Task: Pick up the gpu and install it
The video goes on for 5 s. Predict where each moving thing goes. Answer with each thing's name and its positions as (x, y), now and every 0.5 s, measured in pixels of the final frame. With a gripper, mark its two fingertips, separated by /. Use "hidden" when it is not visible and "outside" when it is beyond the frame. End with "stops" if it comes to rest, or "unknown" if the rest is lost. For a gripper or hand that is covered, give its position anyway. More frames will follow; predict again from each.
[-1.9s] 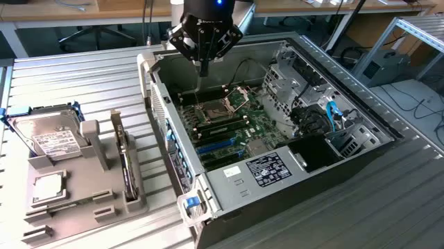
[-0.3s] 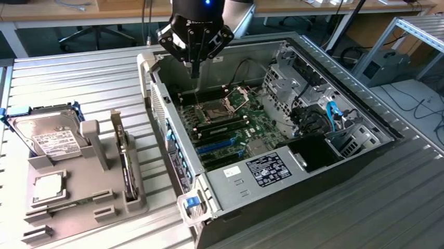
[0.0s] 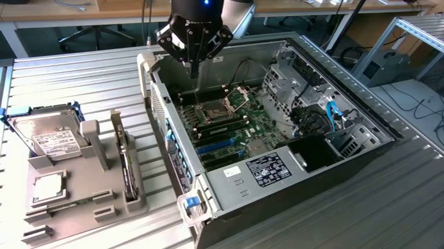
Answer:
gripper: (233, 73)/(233, 73) (232, 73)/(231, 73) (230, 73)/(230, 73) (227, 73)/(227, 73) (225, 74)/(224, 74) (223, 74)/(223, 74) (222, 74)/(221, 74) (220, 74)/(220, 74) (219, 74)/(218, 74) stops

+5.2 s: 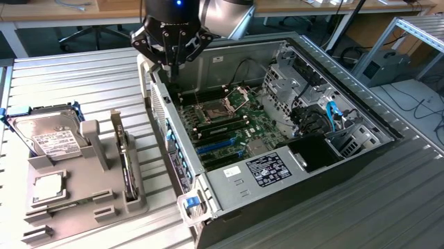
gripper: (216, 74)/(215, 74) (214, 75)/(214, 75) (213, 75)/(213, 75) (211, 75)/(211, 75) (210, 75)/(209, 75) (208, 75)/(208, 75) (206, 75)/(206, 75) (204, 76)/(204, 76) (203, 76)/(203, 76) stops

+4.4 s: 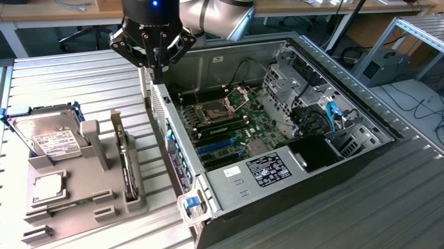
gripper: (202, 76)/(201, 76) (200, 76)/(200, 76) (198, 76)/(198, 76) (196, 76)/(196, 76) (193, 77)/(193, 77) (191, 77)/(191, 77) (189, 77)/(189, 77) (188, 77)/(188, 77) stops

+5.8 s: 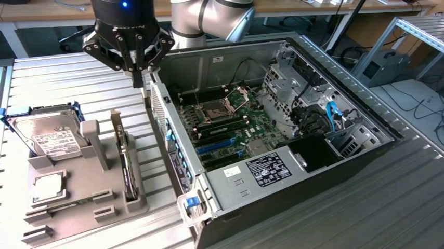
gripper: (184, 77)/(184, 77) (183, 78)/(183, 78) (181, 78)/(180, 78) (179, 78)/(178, 78) (177, 78)/(176, 78) (176, 78)/(175, 78) (175, 78)/(175, 78) (174, 79)/(174, 79) (173, 79)/(173, 79) (173, 79)/(172, 79) (169, 79)/(169, 79)

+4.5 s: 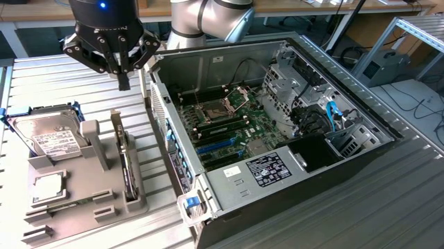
gripper: (173, 79)/(172, 79) (169, 79)/(169, 79) (167, 79)/(167, 79) (166, 80)/(165, 80) (164, 80)/(164, 80) (162, 80)/(161, 80) (160, 80)/(159, 80) (158, 80)/(157, 80) (155, 81)/(155, 81) stops

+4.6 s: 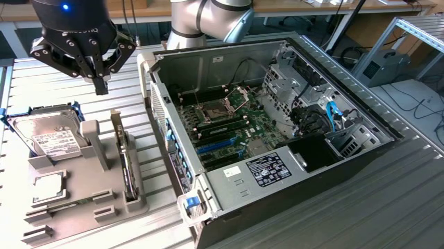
gripper: (153, 81)/(153, 81) (151, 81)/(151, 81) (150, 82)/(150, 82) (149, 82)/(148, 82) (147, 82)/(146, 82) (145, 82)/(145, 82) (143, 82)/(143, 82) (141, 83)/(140, 83) (139, 83)/(138, 83) (137, 83)/(136, 83) (135, 84)/(135, 84)

